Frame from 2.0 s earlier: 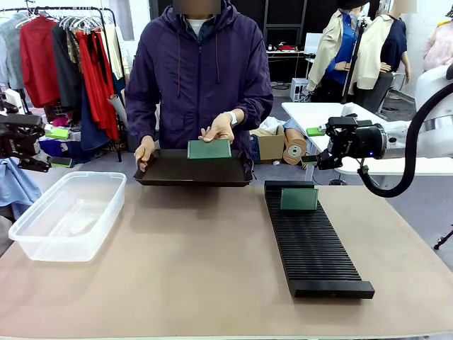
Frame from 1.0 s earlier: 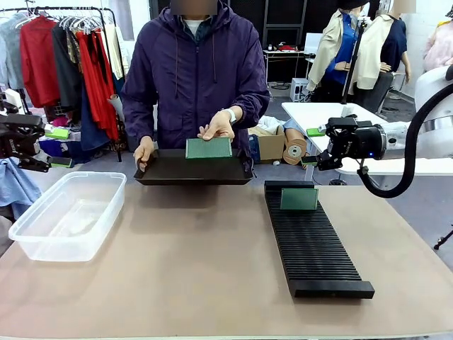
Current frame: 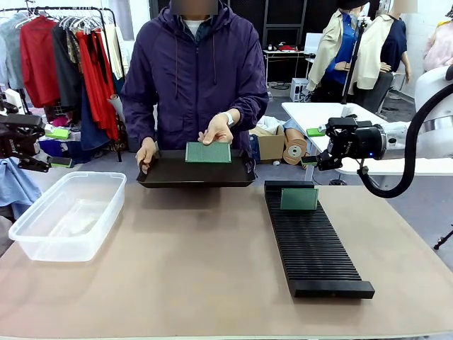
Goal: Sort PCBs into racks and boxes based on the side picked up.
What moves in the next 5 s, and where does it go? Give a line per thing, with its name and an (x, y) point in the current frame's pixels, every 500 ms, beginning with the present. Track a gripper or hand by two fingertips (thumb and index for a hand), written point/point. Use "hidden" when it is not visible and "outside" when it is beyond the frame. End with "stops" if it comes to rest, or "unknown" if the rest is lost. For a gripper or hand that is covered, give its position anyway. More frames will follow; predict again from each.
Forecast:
green circuit board: (208, 152) (210, 154) (214, 155) (215, 156) (217, 158) (219, 161) (219, 161) (220, 160) stops
hand on the right: (205, 143)/(200, 140) (208, 144)/(202, 141) (212, 145)/(206, 142) (213, 146)/(207, 143) (214, 149)/(209, 145) (216, 151)/(210, 147) (216, 151)/(211, 148) (218, 151)/(212, 146) stops
robot's right gripper: (301, 160)/(307, 134) (301, 160)/(307, 134) (301, 161)/(306, 134) (294, 161)/(298, 136) (285, 168)/(288, 145) (272, 170)/(275, 147) (261, 168)/(264, 147) (252, 171)/(254, 149) (244, 171)/(246, 151) (238, 170)/(240, 151) (235, 168)/(236, 150)

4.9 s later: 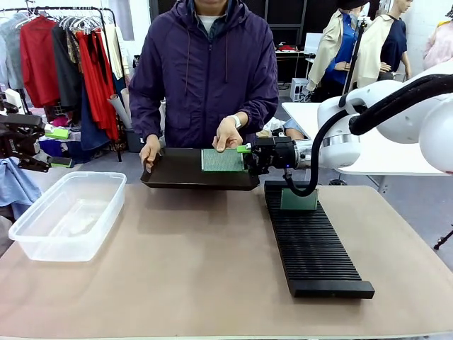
black tray: (200, 169) (200, 170) (200, 170) (199, 171) (198, 171) (196, 171) (195, 170) stops
hand on the left: (150, 161)/(143, 165) (149, 161)/(142, 165) (149, 161)/(142, 166) (148, 162)/(141, 166) (147, 163)/(140, 167) (146, 162)/(138, 167) (144, 162)/(137, 166) stops
hand on the right: (219, 150)/(214, 146) (218, 151)/(213, 146) (217, 151)/(213, 146) (216, 152)/(212, 145) (216, 152)/(212, 146) (217, 152)/(212, 146) (219, 143)/(216, 148) (232, 148)/(234, 156) (240, 150)/(245, 160) stops
robot's right gripper: (235, 168)/(237, 150) (231, 166)/(231, 153) (227, 161)/(227, 155) stops

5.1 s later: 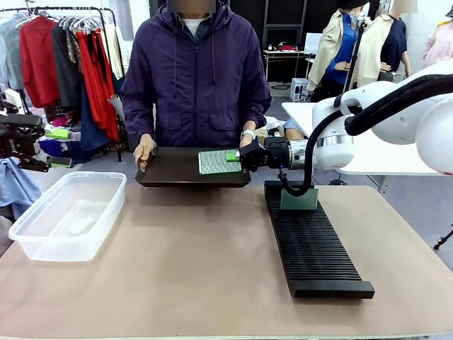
green circuit board: (219, 161) (222, 160) (239, 156) (258, 155) (283, 168) (301, 185) (307, 198) (313, 209) (315, 215) (318, 222) (319, 225)
hand on the right: (242, 151)/(247, 161) (248, 151)/(252, 161) (252, 154)/(256, 161) (255, 158)/(259, 162) (256, 159)/(261, 162) stops
robot's right gripper: (226, 159)/(226, 158) (228, 157)/(228, 157) (241, 154)/(241, 154) (265, 148)/(265, 147) (291, 164)/(291, 163) (308, 180)/(309, 180) (317, 195)/(317, 195) (322, 207)/(323, 207) (327, 214)/(327, 214) (326, 219)/(326, 219) (326, 221)/(326, 222)

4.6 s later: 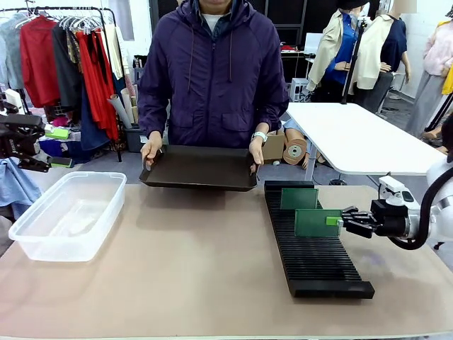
green circuit board: (319, 223) (319, 226) (319, 229) (319, 229) (319, 229) (318, 230) (317, 231) (316, 230) stops
robot's right gripper: (326, 220)/(326, 220) (326, 222)/(326, 222) (326, 226)/(327, 226) (326, 226)/(327, 226) (326, 226)/(327, 226) (326, 228)/(326, 228) (325, 228)/(325, 229) (323, 227)/(324, 227) (322, 227)/(323, 228) stops

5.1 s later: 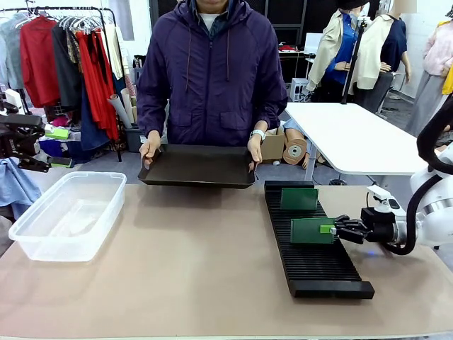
robot's right gripper: (319, 228)/(320, 229) (320, 230)/(320, 231) (319, 227)/(324, 233) (321, 224)/(329, 236) (321, 224)/(331, 237) (321, 224)/(331, 237) (321, 224)/(331, 237) (321, 222)/(331, 235) (320, 200)/(330, 212) (318, 181)/(332, 181) (322, 165)/(335, 149)

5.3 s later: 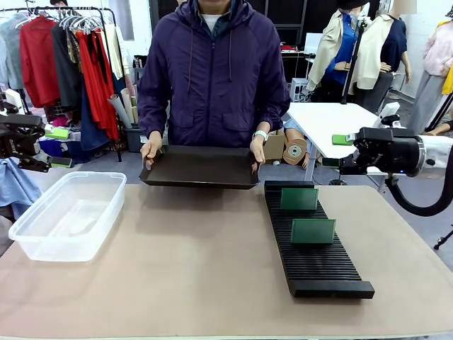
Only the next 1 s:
robot's right gripper: (322, 162)/(332, 139) (328, 166)/(340, 135) (336, 171)/(348, 139)

